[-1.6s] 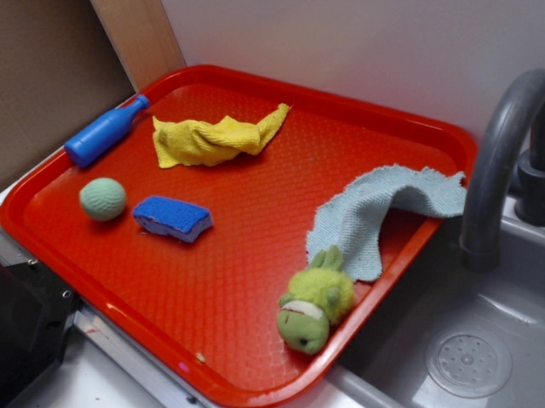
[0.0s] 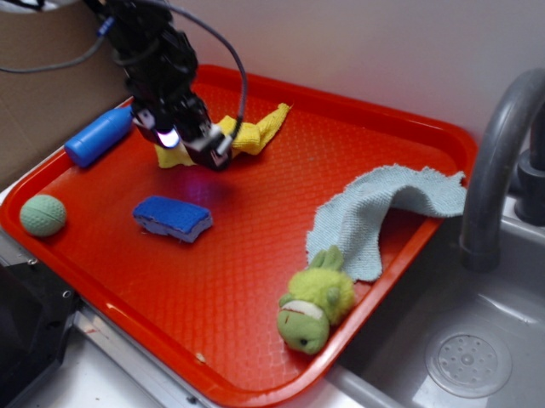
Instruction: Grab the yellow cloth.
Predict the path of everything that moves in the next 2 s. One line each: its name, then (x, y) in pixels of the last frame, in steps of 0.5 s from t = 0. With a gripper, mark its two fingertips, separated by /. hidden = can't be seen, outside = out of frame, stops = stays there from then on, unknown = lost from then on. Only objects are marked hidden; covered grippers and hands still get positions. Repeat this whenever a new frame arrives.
yellow cloth: (213, 140) (224, 133) (227, 129) (186, 91) (145, 53)
robot's right gripper: (174, 144)/(212, 159) (196, 161)/(235, 177) (206, 160)/(231, 166) (196, 149)/(208, 152) (107, 61)/(118, 62)

